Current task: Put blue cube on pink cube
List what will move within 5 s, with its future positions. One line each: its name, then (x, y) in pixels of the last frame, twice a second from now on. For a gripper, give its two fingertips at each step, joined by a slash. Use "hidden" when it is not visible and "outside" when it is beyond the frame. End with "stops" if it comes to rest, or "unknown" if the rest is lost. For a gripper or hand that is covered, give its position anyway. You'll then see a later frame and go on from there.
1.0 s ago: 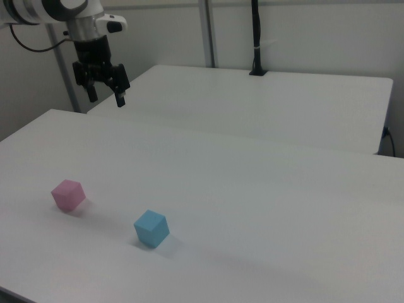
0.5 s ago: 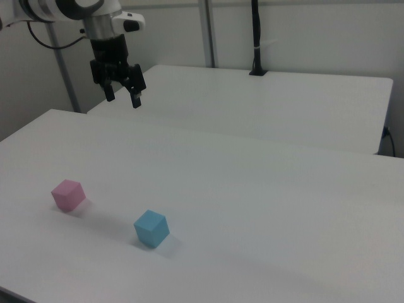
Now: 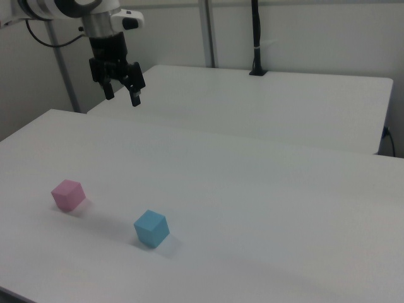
blue cube: (151, 229) (151, 229) (151, 229) (151, 229) (151, 229) (151, 229) (151, 229) (151, 229) (152, 229) (153, 229) (150, 202)
gripper: (135, 105)/(111, 99) (134, 106)/(110, 100) (133, 106)/(109, 101) (132, 110)/(108, 105) (130, 124)/(106, 118) (138, 153)/(112, 148) (160, 191)/(132, 187) (160, 212)/(132, 209) (165, 224)/(138, 220) (164, 231)/(141, 227) (161, 231)/(144, 228)

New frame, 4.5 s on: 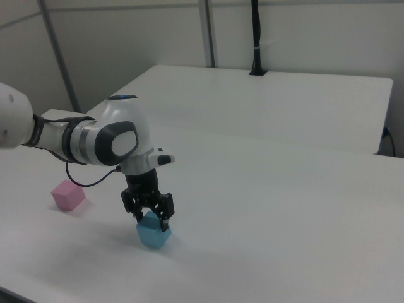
blue cube: (153, 230) (150, 202) (147, 175) (133, 155) (98, 151) (63, 147) (58, 156) (62, 170) (60, 178) stops
gripper: (164, 231)/(141, 227) (161, 231)/(144, 228) (158, 169)/(140, 167) (139, 150)/(122, 148) (85, 144)/(71, 143) (56, 141)/(42, 141) (60, 155)/(46, 155) (67, 170)/(54, 169) (63, 177)/(50, 177) (67, 178)/(45, 177) (73, 147)/(51, 145)

